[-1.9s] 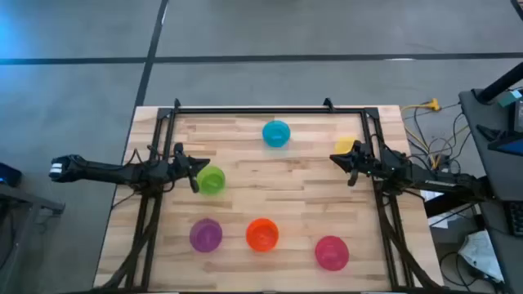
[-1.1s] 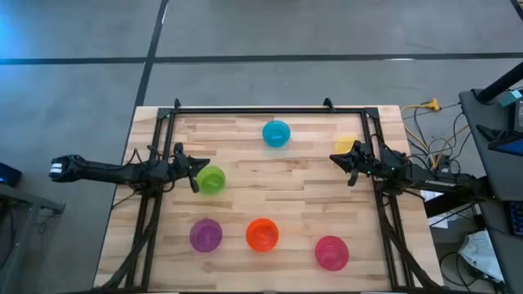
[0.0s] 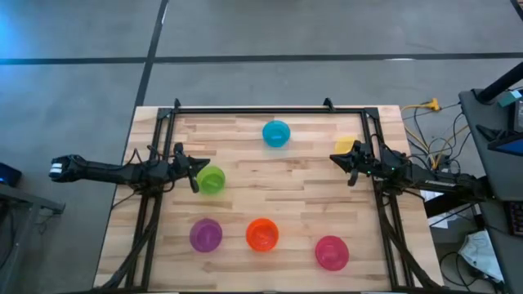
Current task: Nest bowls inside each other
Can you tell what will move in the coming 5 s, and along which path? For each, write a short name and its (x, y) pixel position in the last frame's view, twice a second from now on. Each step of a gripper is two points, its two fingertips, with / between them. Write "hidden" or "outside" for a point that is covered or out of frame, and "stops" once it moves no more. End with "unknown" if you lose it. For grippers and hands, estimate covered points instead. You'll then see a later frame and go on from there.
robot's right gripper: (330, 156)/(330, 156) (330, 156)/(330, 156) (330, 156)/(330, 156) (330, 156)/(330, 156) (330, 156)/(330, 156) (330, 156)/(330, 156) (330, 156)/(330, 156) (330, 156)/(330, 156) (330, 156)/(330, 156) (334, 146)/(334, 146) (335, 146)/(335, 146)

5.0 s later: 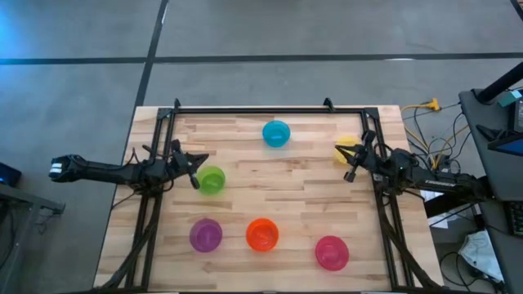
pink bowl: (332, 253) (332, 253) (332, 253) (332, 253) (332, 253) (332, 253) (332, 253) (332, 253) (324, 245) (315, 237) (295, 220)
robot's left gripper: (209, 156)/(209, 156) (199, 142)/(199, 142) (218, 159)/(218, 159) (236, 206)/(236, 206) (229, 227)/(229, 227) (227, 223)/(227, 223) (230, 226)/(230, 226) (231, 227)/(231, 227) (231, 226)/(231, 226) (231, 226)/(231, 226) (233, 217)/(233, 217)
robot's right gripper: (335, 146)/(335, 146) (360, 147)/(360, 147) (342, 161)/(342, 161) (300, 217)/(300, 217) (289, 281)/(289, 281) (310, 251)/(310, 251) (329, 268)/(329, 266) (329, 273)/(329, 265) (329, 270)/(329, 269) (331, 262)/(331, 262) (301, 230)/(301, 230)

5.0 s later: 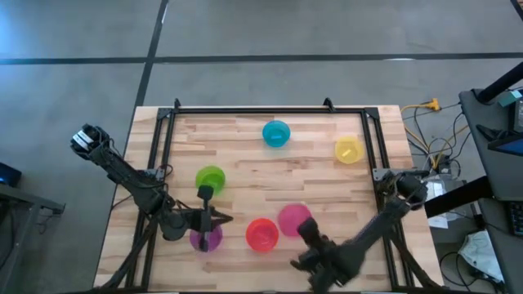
pink bowl: (295, 220) (281, 189) (267, 188) (264, 219) (259, 234) (257, 234) (261, 234) stops
robot's left gripper: (233, 217)/(233, 217) (229, 189)/(229, 189) (225, 196)/(225, 196) (217, 203)/(217, 203) (218, 234)/(218, 234) (214, 243)/(214, 243) (217, 248)/(217, 248) stops
robot's right gripper: (301, 230)/(301, 230) (286, 181)/(286, 181) (273, 201)/(273, 201) (278, 232)/(278, 232) (273, 243)/(273, 243) (269, 243)/(269, 243) (271, 244)/(271, 244) (271, 244)/(271, 244) (272, 244)/(272, 244) (274, 247)/(271, 243) (275, 250)/(272, 246)

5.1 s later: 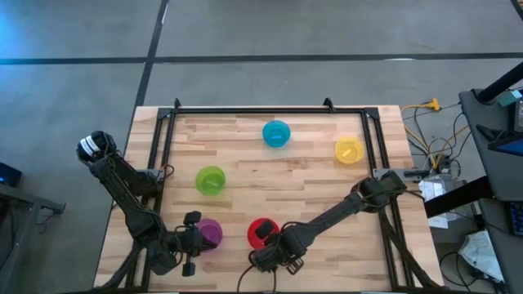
pink bowl: (264, 234) (263, 233) (269, 211) (272, 196) stops
orange bowl: (264, 235) (263, 234) (269, 211) (272, 196) stops
robot's left gripper: (217, 247)/(217, 247) (217, 247)/(217, 247) (217, 248)/(217, 248) (217, 248)/(217, 248) (217, 248)/(217, 248) (217, 248)/(217, 248) (218, 247)/(218, 247) (229, 234)/(229, 234) stops
robot's right gripper: (274, 250)/(271, 247) (273, 245)/(273, 244) (276, 223)/(275, 223) (278, 208)/(277, 207) (279, 209)/(277, 204) (287, 199)/(286, 194) (318, 205)/(319, 200) (327, 162)/(329, 160) (342, 142)/(345, 141) (339, 154)/(341, 152) (336, 155)/(338, 153)

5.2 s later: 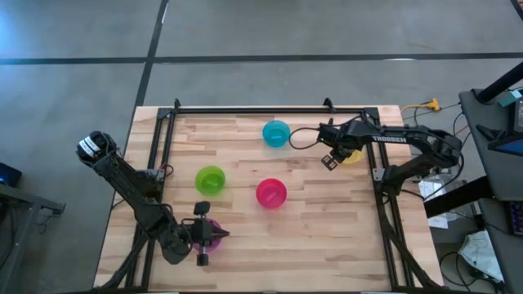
yellow bowl: (349, 150) (351, 150) (356, 151) (337, 160) (293, 207) (275, 199) (272, 194) stops
robot's left gripper: (230, 234)/(230, 234) (230, 234)/(230, 234) (230, 234)/(230, 234) (230, 239)/(230, 239) (235, 242)/(235, 242) (233, 251)/(233, 251) (233, 252)/(233, 252) (233, 243)/(233, 243) (235, 229)/(235, 229) stops
robot's right gripper: (337, 156)/(339, 154) (340, 158)/(342, 157) (344, 158)/(344, 158) (331, 171)/(331, 171) (300, 222)/(300, 222) (284, 214)/(284, 214) (281, 204)/(281, 204) (283, 200)/(283, 200) (286, 198)/(286, 198) (285, 200)/(285, 200) (281, 200)/(279, 198)

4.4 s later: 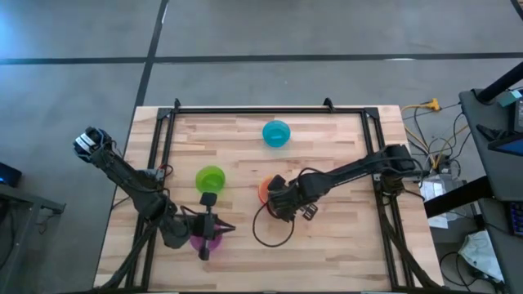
green bowl: (211, 180) (211, 180) (211, 180) (211, 180) (211, 180) (211, 180) (211, 180) (211, 180) (211, 178) (212, 169) (215, 155)
robot's left gripper: (236, 227)/(236, 227) (235, 227)/(235, 227) (235, 227)/(235, 227) (235, 226)/(235, 226) (235, 222)/(235, 222) (221, 191)/(221, 191) (221, 186)/(222, 191) (218, 186)/(218, 194) (215, 189)/(216, 191) (216, 188)/(216, 188) (218, 169)/(218, 169)
robot's right gripper: (285, 200)/(285, 200) (282, 200)/(281, 199) (281, 200)/(279, 198) (288, 212)/(288, 211) (289, 204)/(290, 202) (303, 188)/(304, 187) (310, 184)/(311, 182) stops

